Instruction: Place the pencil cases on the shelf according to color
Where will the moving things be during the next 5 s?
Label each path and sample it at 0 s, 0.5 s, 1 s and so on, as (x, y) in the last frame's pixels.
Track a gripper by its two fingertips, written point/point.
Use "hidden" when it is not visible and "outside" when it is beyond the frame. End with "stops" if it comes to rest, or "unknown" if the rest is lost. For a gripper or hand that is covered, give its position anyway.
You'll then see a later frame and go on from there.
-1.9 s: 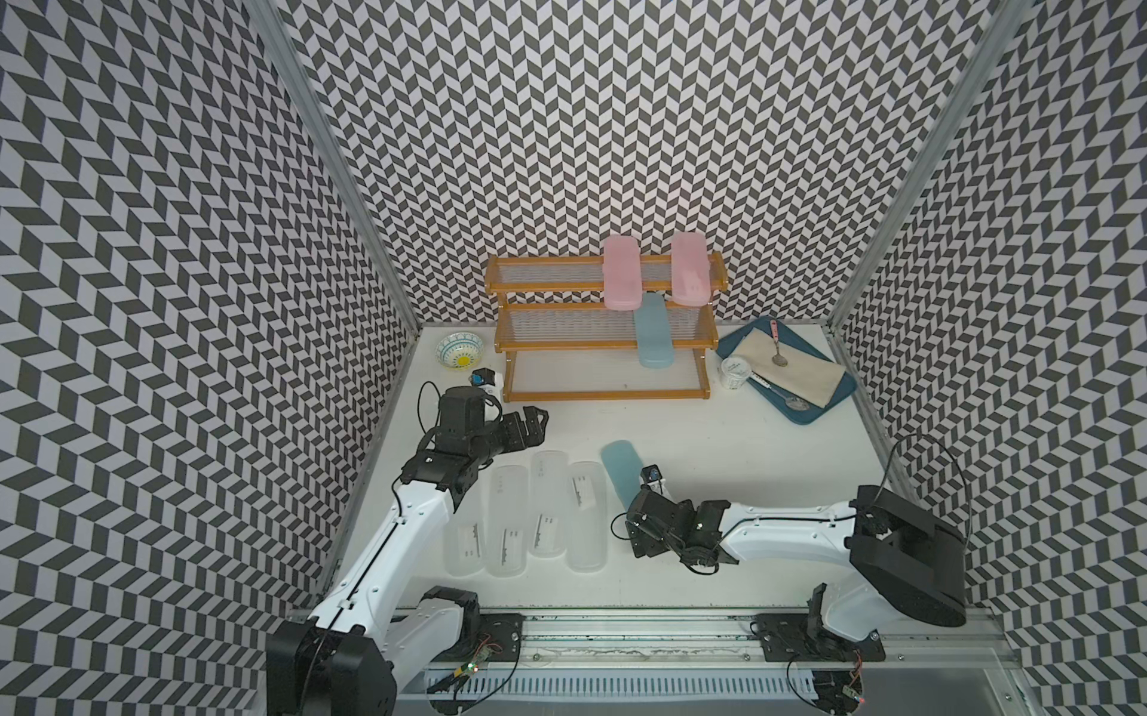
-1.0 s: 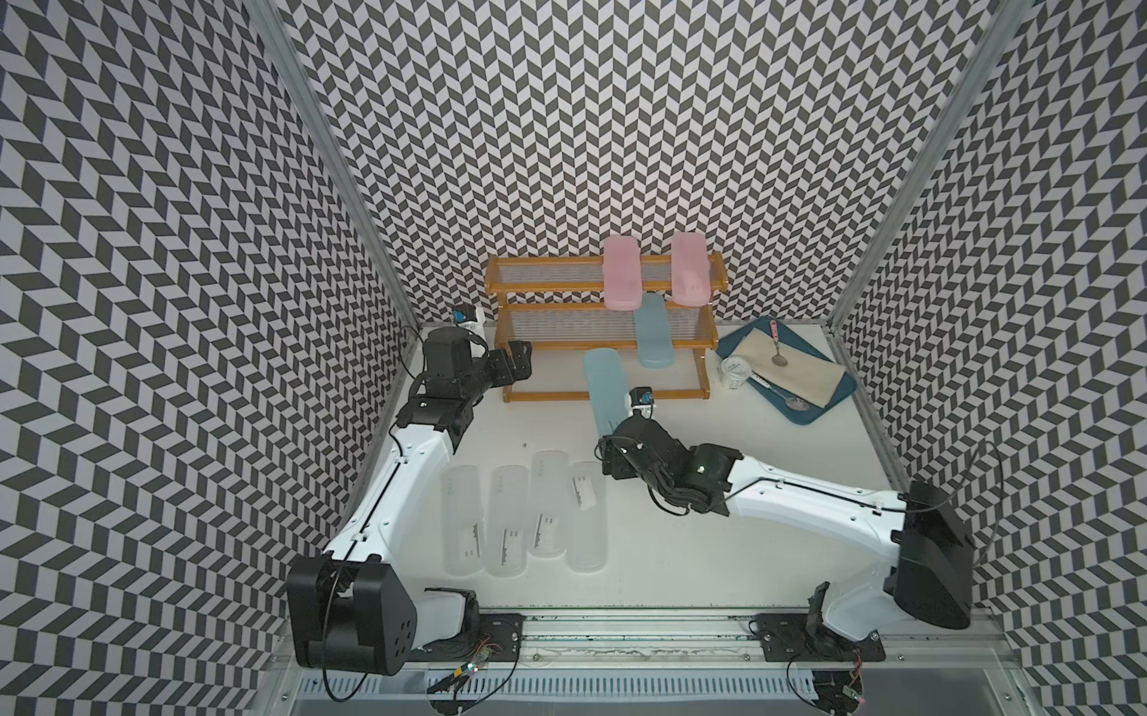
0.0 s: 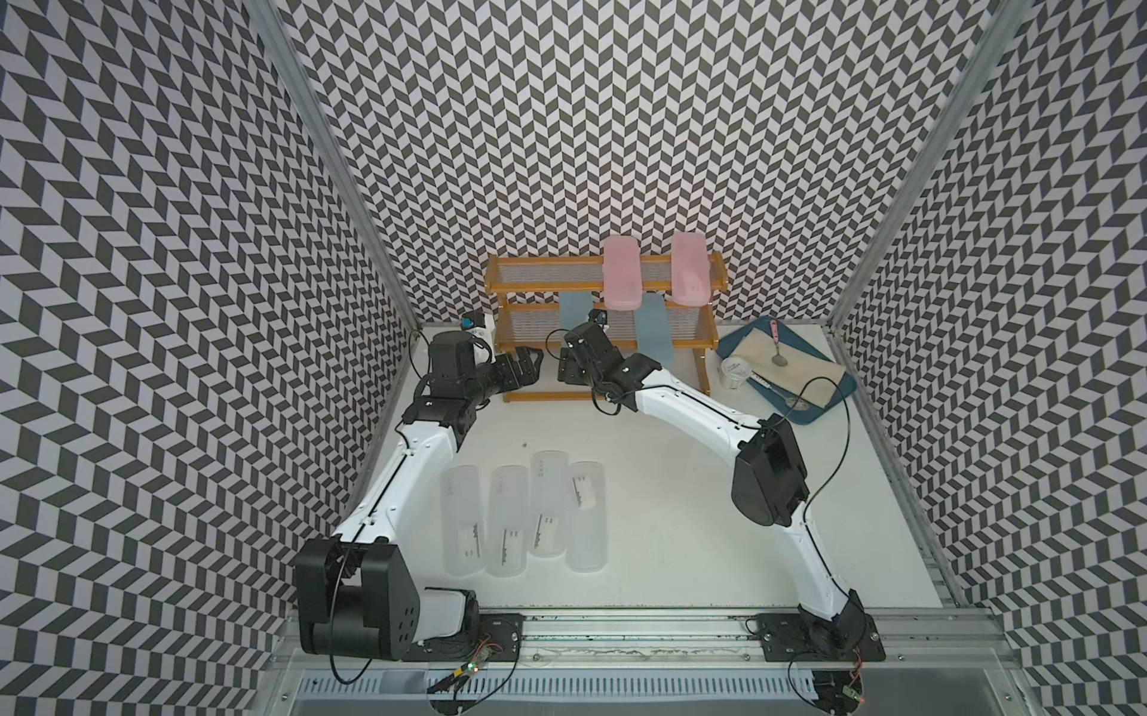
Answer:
clear pencil case: (586, 516) (586, 516) (586, 516) (586, 516) (586, 516) (586, 516) (632, 500) (641, 495) (642, 494) (645, 494) (661, 496)
robot's left gripper: (504, 362)/(541, 352) (507, 361)/(543, 352) (504, 364)/(541, 354) (525, 413)/(564, 405) (545, 495)/(586, 487) (566, 529)/(610, 525) (621, 515)/(665, 517) (581, 482)/(626, 478) (518, 489)/(560, 474) (518, 489)/(560, 474) (523, 498)/(564, 484)
robot's right gripper: (564, 358)/(596, 361) (553, 352)/(591, 357) (553, 349)/(593, 353) (599, 420)/(640, 415) (654, 495)/(692, 488) (671, 509)/(712, 504) (686, 504)/(728, 502) (676, 504)/(717, 500) (634, 510)/(674, 497) (626, 514)/(666, 500) (649, 511)/(684, 505)

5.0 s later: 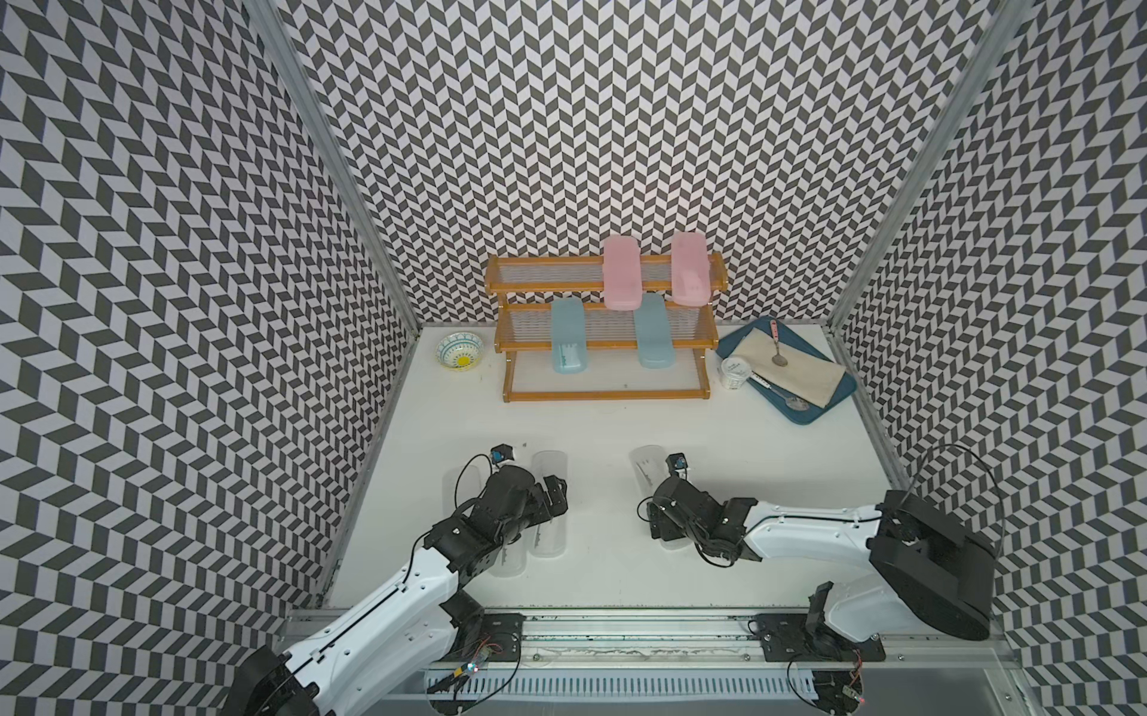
clear pencil case: (661, 496) (668, 498) (668, 498) (668, 498) (672, 492) (664, 434) (650, 400) (643, 382) stops
robot's left gripper: (523, 498)/(564, 484) (526, 497)/(567, 483) (526, 497)/(567, 483) (525, 496)/(566, 482) (527, 427)/(570, 416) (501, 405)/(545, 395) (506, 404)/(548, 395) (511, 405)/(552, 397) (514, 406)/(554, 398) (516, 407)/(555, 399) (523, 441)/(562, 429)
robot's right gripper: (649, 511)/(684, 505) (665, 531)/(707, 523) (662, 543)/(704, 531) (660, 541)/(699, 531) (668, 535)/(702, 529) (653, 472)/(687, 471) (639, 435)/(671, 435) (634, 417)/(664, 419) (630, 403)/(659, 406) (627, 407)/(666, 412) (638, 442)/(679, 445)

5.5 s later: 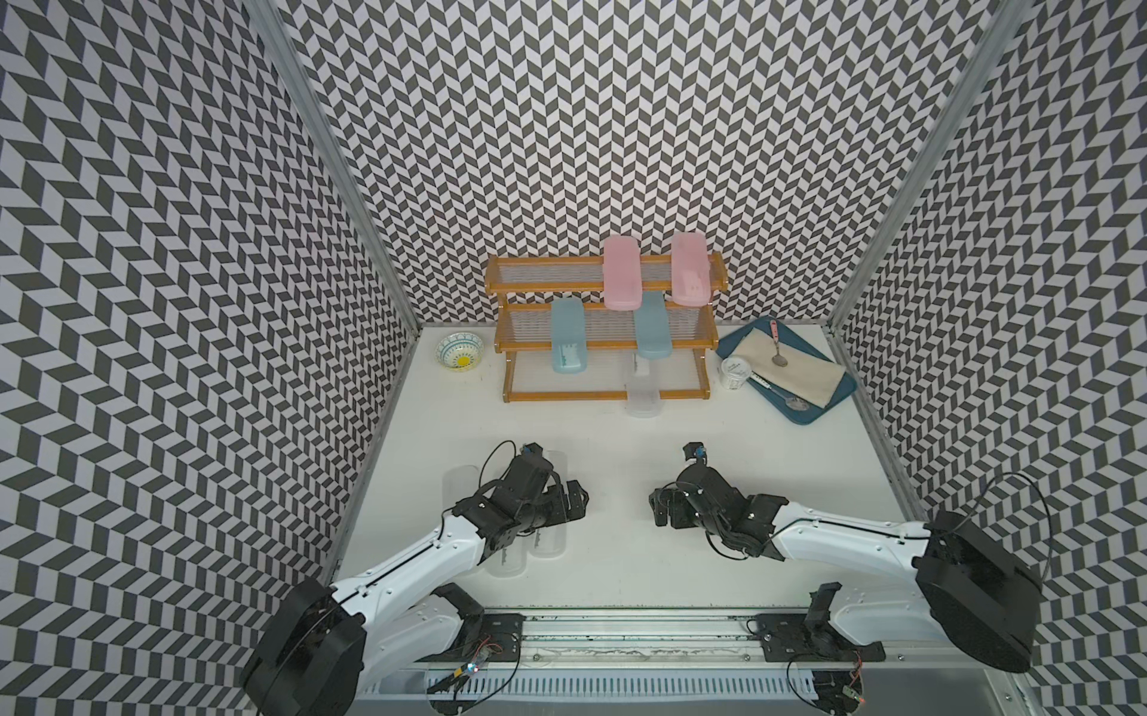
clear pencil case: (548, 503) (548, 503) (548, 503) (553, 500) (587, 484) (598, 475) (599, 474) (599, 475) (600, 477) (609, 473) (654, 449)
robot's left gripper: (547, 507)/(588, 497) (595, 506)/(637, 500) (555, 496)/(599, 486) (529, 517)/(573, 504) (582, 510)/(626, 504) (588, 485)/(633, 479) (517, 480)/(560, 464) (507, 485)/(548, 466) (511, 483)/(552, 465) (512, 478)/(552, 459) (512, 473)/(552, 455)
robot's right gripper: (651, 499)/(692, 495) (666, 496)/(709, 493) (667, 508)/(709, 504) (660, 515)/(701, 510) (669, 513)/(710, 509) (665, 510)/(706, 503) (628, 503)/(665, 483) (613, 501)/(644, 471) (608, 516)/(637, 483) (622, 517)/(647, 494) (656, 500)/(688, 488)

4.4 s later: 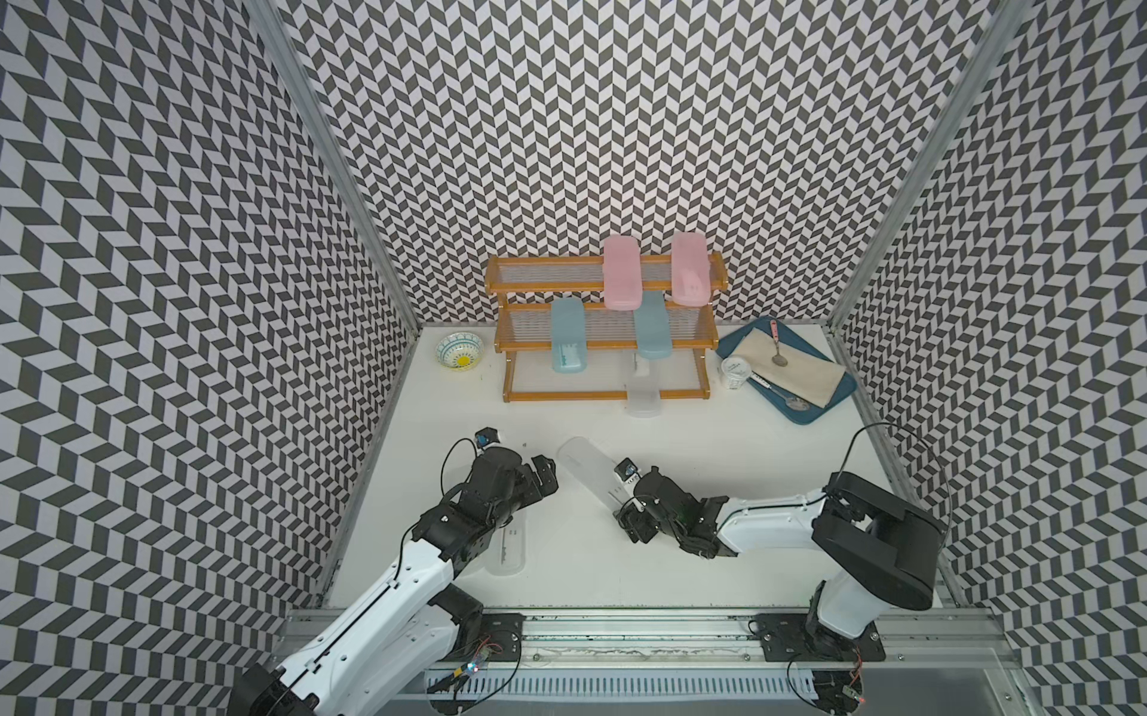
clear pencil case: (600, 478) (645, 454) (690, 430) (688, 388) stops
clear pencil case: (507, 521) (507, 521) (507, 521) (507, 521) (507, 521) (507, 521) (507, 521) (507, 521) (507, 521) (514, 517) (551, 504)
robot's left gripper: (511, 481)/(552, 463) (511, 474)/(552, 457) (515, 470)/(555, 453) (515, 470)/(557, 454) (498, 483)/(540, 462) (495, 493)/(536, 470) (492, 504)/(533, 479) (505, 506)/(544, 481) (507, 504)/(545, 479) (489, 534)/(525, 502) (541, 506)/(578, 481)
robot's right gripper: (616, 515)/(640, 491) (648, 502)/(679, 486) (685, 466)/(717, 463) (681, 417)/(712, 417) (671, 411)/(701, 412) (667, 406)/(699, 409) (673, 413)/(711, 417) (681, 454)/(718, 459) (684, 472)/(719, 475) (672, 495)/(708, 496) (676, 496)/(713, 498)

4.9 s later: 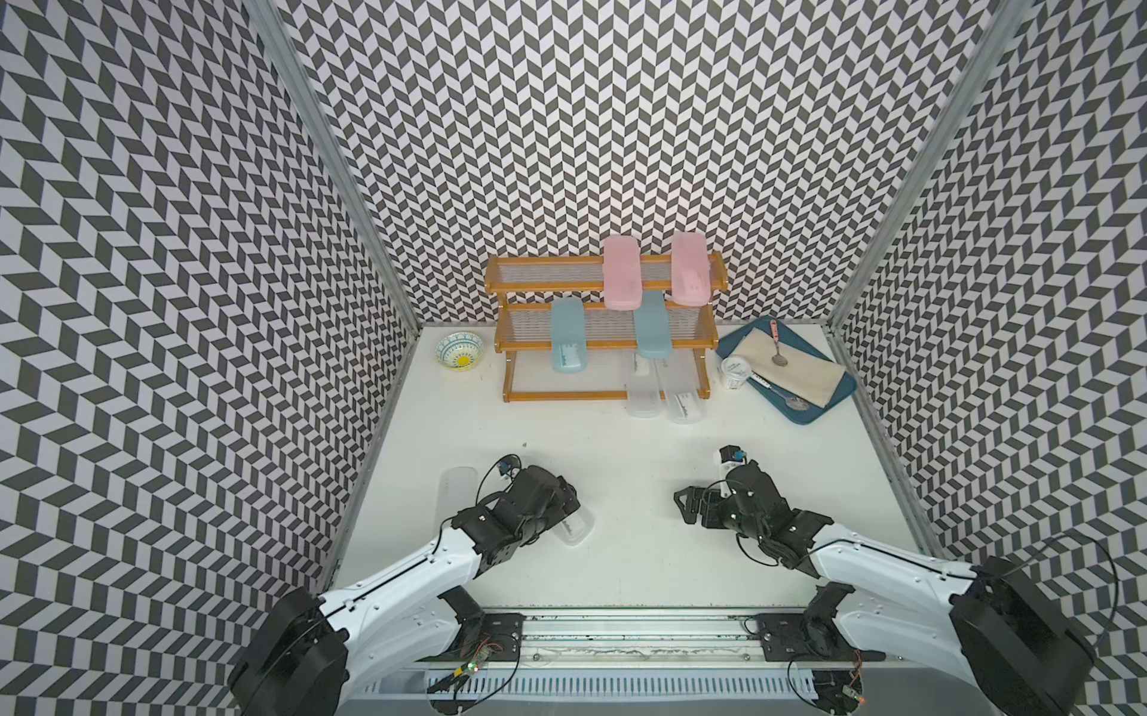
clear pencil case: (550, 505) (557, 498) (563, 492) (568, 487) (576, 483) (565, 480) stops
robot's left gripper: (536, 515)/(573, 489) (508, 490)/(544, 461) (509, 508)/(550, 484) (540, 476)/(579, 459) (498, 453)/(536, 429) (476, 462)/(513, 434) (474, 468)/(510, 439) (480, 468)/(517, 442) (472, 469)/(509, 440) (461, 460)/(496, 429) (469, 466)/(503, 436)
robot's right gripper: (675, 497)/(712, 499) (676, 494)/(712, 496) (657, 503)/(693, 498) (643, 512)/(677, 498) (591, 527)/(628, 506) (561, 536)/(602, 516) (575, 528)/(602, 518) (607, 515)/(632, 507) (577, 514)/(619, 495) (537, 516)/(577, 496) (568, 524)/(609, 506)

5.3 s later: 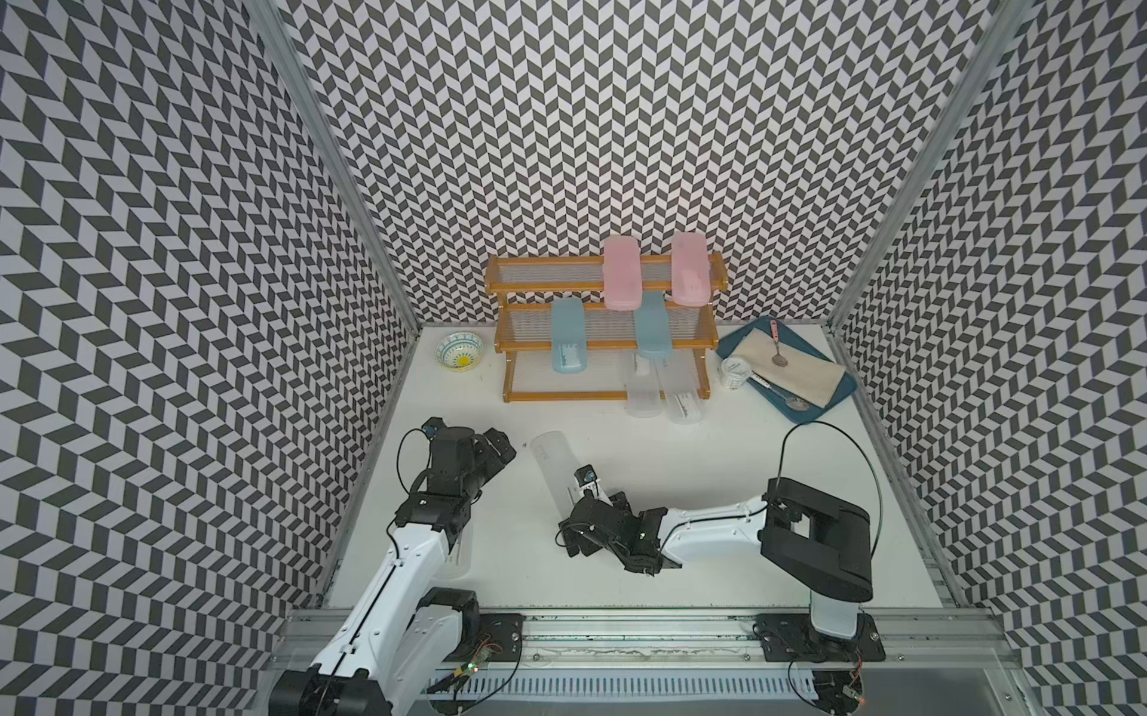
clear pencil case: (563, 480) (570, 477) (592, 469) (600, 437) (595, 396) (595, 383) stops
robot's left gripper: (469, 466)/(504, 436) (468, 464)/(502, 434) (466, 463)/(501, 433) (468, 464)/(503, 435) (473, 468)/(507, 440) (474, 468)/(510, 441) (476, 469)/(511, 442) (473, 453)/(506, 423) (428, 470)/(454, 429) (445, 509)/(467, 467) (492, 508)/(520, 471)
robot's right gripper: (561, 526)/(601, 506) (558, 520)/(593, 504) (589, 514)/(621, 503) (599, 472)/(631, 467) (585, 432)/(615, 431) (582, 407)/(611, 409) (577, 395)/(612, 399) (590, 416)/(626, 421) (604, 460)/(639, 462) (605, 485)/(640, 482) (611, 481)/(646, 478)

